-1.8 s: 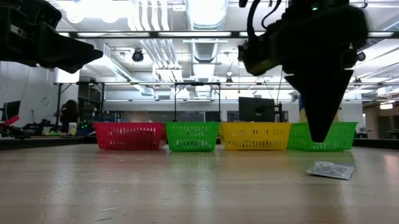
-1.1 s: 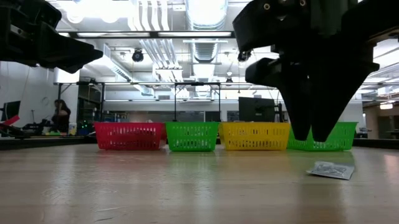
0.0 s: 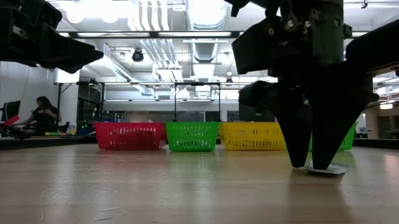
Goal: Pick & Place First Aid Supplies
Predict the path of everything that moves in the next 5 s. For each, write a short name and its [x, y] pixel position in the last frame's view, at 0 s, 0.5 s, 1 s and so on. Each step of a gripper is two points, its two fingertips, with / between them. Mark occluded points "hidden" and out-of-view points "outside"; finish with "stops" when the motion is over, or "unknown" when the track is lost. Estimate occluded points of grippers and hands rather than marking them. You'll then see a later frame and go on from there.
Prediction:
small silver foil packet: [325, 168] [315, 167] [291, 141] [228, 84] [190, 77] [187, 84] [190, 101] [193, 121] [196, 141] [195, 142] [194, 143]
robot's right gripper: [322, 172]/[304, 169] [324, 189]/[316, 187] [308, 168]/[308, 168] [222, 77]/[222, 77] [182, 69]/[182, 69] [190, 84]/[190, 84] [188, 102]/[188, 102] [193, 119]/[194, 119] [196, 133]/[196, 133] [192, 133]/[196, 133] [181, 97]/[187, 99]

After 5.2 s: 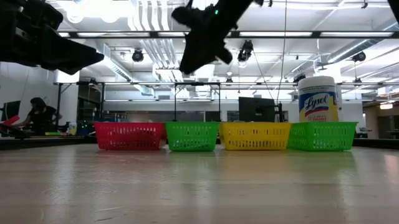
robot's left gripper: [103, 67]/[96, 64] [103, 70]/[97, 65] [104, 64]/[98, 58] [104, 61]/[98, 55] [103, 60]/[97, 54] [103, 54]/[97, 48] [103, 58]/[98, 53] [103, 63]/[97, 58] [103, 69]/[97, 64] stops
robot's right gripper: [181, 74]/[185, 76] [217, 63]/[219, 64] [263, 60]/[263, 61] [290, 39]/[289, 41] [302, 52]/[300, 53] [315, 37]/[313, 39] [331, 42]/[327, 44] [327, 61]/[324, 63] [326, 66]/[323, 68] stops

